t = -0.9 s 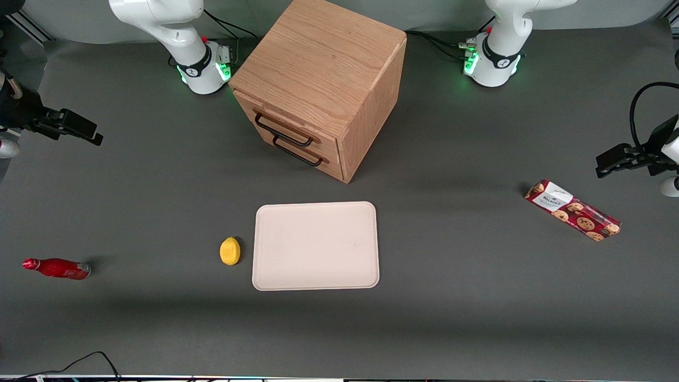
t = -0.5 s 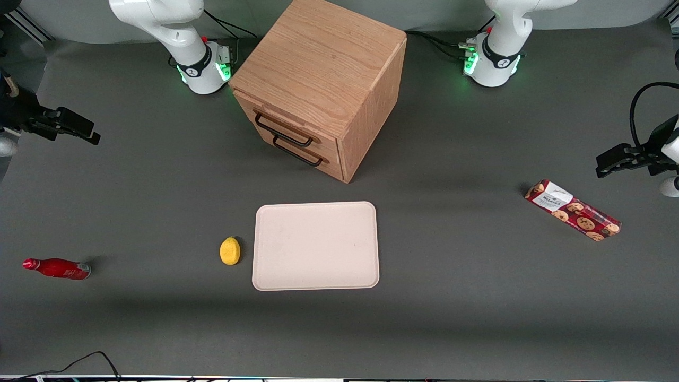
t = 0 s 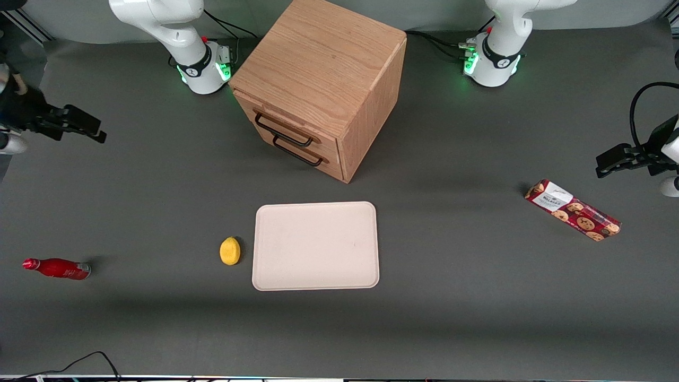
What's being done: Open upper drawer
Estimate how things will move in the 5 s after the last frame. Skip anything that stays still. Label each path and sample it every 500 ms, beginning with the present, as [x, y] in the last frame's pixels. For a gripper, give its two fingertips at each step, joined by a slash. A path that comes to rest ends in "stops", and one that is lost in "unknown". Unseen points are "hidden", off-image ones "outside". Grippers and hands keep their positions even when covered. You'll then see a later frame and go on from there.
wooden upper drawer with black handle: [313, 93] [313, 93] [313, 93] [313, 93] [313, 93] [313, 93] [313, 93] [313, 93] [313, 93] [311, 96] [303, 107]
gripper: [65, 138]/[105, 140] [145, 124]/[188, 116] [200, 109]/[240, 95] [243, 114]/[266, 81] [247, 135]/[263, 100] [258, 154]/[273, 122] [266, 154]/[281, 123] [268, 158]/[284, 128] [271, 162]/[286, 134] [270, 165]/[286, 137] [259, 178]/[276, 150]

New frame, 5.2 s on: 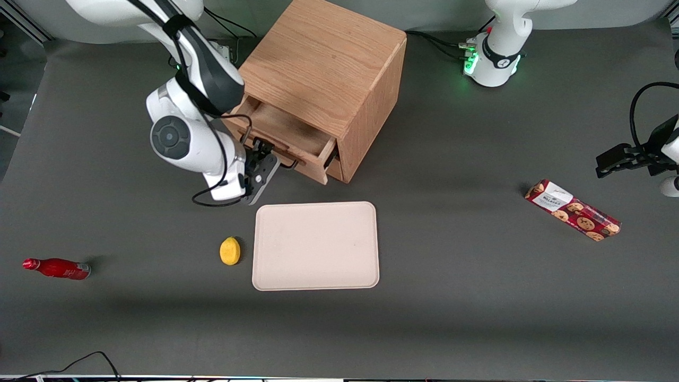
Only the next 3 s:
wooden upper drawer with black handle: [299, 112] [287, 130] [274, 149] [265, 161] [260, 169] stops
gripper: [255, 185]/[272, 158] [239, 205]/[258, 179] [220, 222]/[240, 195] [197, 244]/[217, 215] [185, 244]/[204, 214] [121, 199]/[155, 174] [93, 120]/[134, 110]

